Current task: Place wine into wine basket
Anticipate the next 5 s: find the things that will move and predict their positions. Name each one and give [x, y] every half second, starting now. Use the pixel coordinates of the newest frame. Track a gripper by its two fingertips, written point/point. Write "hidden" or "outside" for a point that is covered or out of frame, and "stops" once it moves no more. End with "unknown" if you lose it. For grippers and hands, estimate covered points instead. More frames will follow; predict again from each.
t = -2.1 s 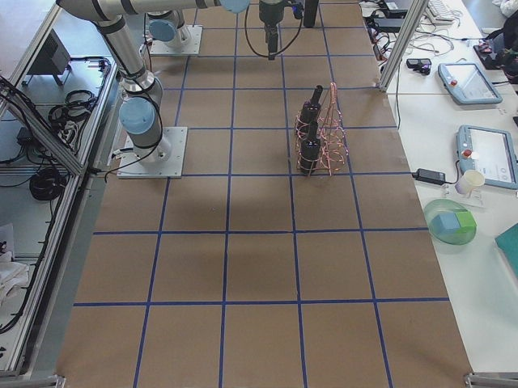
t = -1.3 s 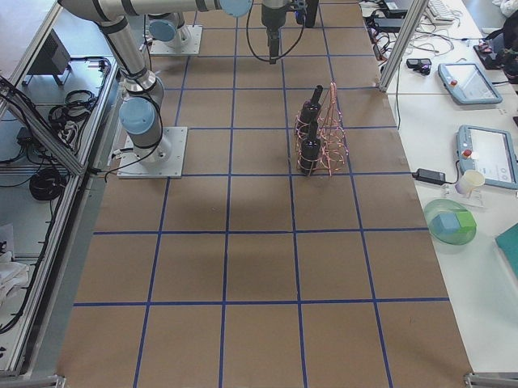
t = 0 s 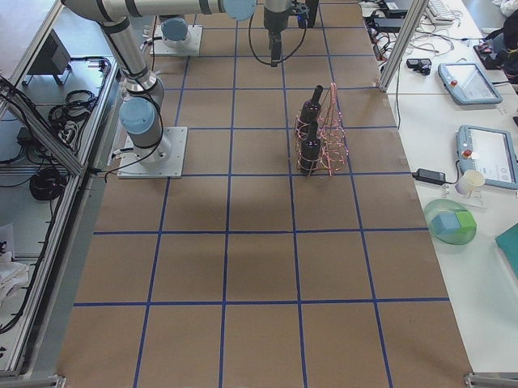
dark wine bottle: [312, 7] [312, 7] [312, 7] [312, 7] [312, 7] [312, 7] [311, 8] [308, 10] [293, 25] [280, 42] [272, 51]
robot's left gripper: outside outside outside outside outside outside outside outside outside/[300, 0] [283, 16]/[285, 19] [274, 27]/[278, 31]

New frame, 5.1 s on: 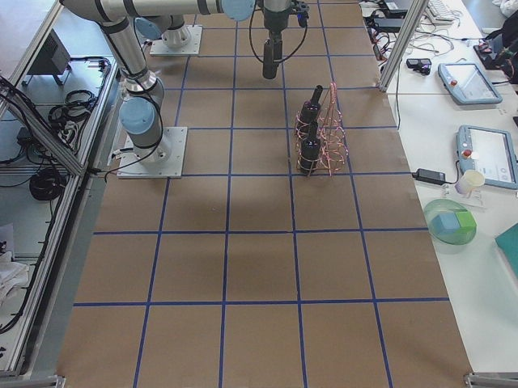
dark wine bottle: [270, 53] [273, 58] [272, 62] stops
robot's left gripper: [274, 29]/[277, 32] [275, 33]/[279, 36] [275, 37]/[279, 41] [275, 39]/[278, 42] [272, 33]/[282, 42] [279, 16]/[289, 26] outside outside outside outside outside
robot's right gripper: [273, 51]/[276, 67] [275, 53]/[276, 69] [275, 54]/[276, 70] [275, 54]/[276, 70] [274, 54]/[276, 70] [275, 51]/[277, 67] [272, 52]/[274, 69] [278, 52]/[282, 68] [280, 40]/[285, 54] [272, 30]/[276, 43] [270, 31]/[275, 44]

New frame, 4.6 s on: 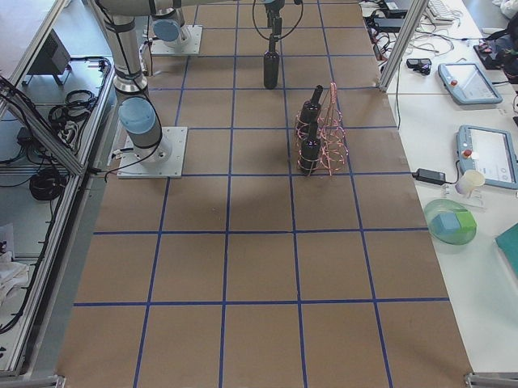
robot's right gripper: [271, 29]/[275, 43] [271, 31]/[275, 44] [274, 35]/[278, 48] [274, 42]/[277, 53] [273, 43]/[276, 54] [273, 42]/[276, 53] [273, 43]/[275, 51] [273, 45]/[275, 50] [274, 44]/[276, 49] [276, 43]/[278, 48] [282, 45]/[285, 50]

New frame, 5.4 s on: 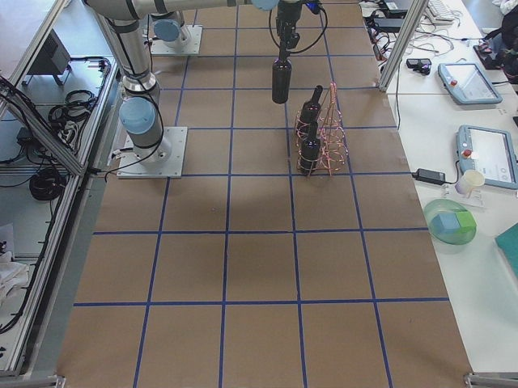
dark wine bottle: [282, 75] [289, 86] [296, 96] [304, 103] [314, 108] [316, 112] [316, 116] [316, 118] [316, 120] [315, 122] [313, 125]
robot's right gripper: [283, 52]/[286, 57] [285, 63]/[289, 67] [293, 73]/[298, 78] [306, 80]/[312, 84] [315, 82]/[320, 87] [318, 86]/[323, 91] [317, 90]/[323, 95] [316, 91]/[321, 96] [316, 95]/[322, 100] [319, 98]/[324, 103] [316, 101]/[322, 106]

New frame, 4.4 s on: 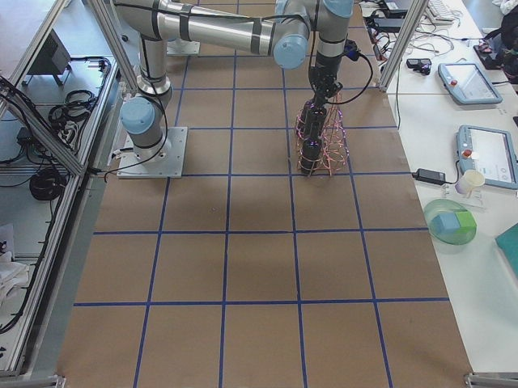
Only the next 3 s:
robot's right gripper: [319, 98]/[324, 103] [317, 101]/[322, 106] [314, 102]/[319, 107] [311, 105]/[316, 111] [308, 104]/[315, 111] [301, 87]/[316, 102] [292, 65]/[298, 81]

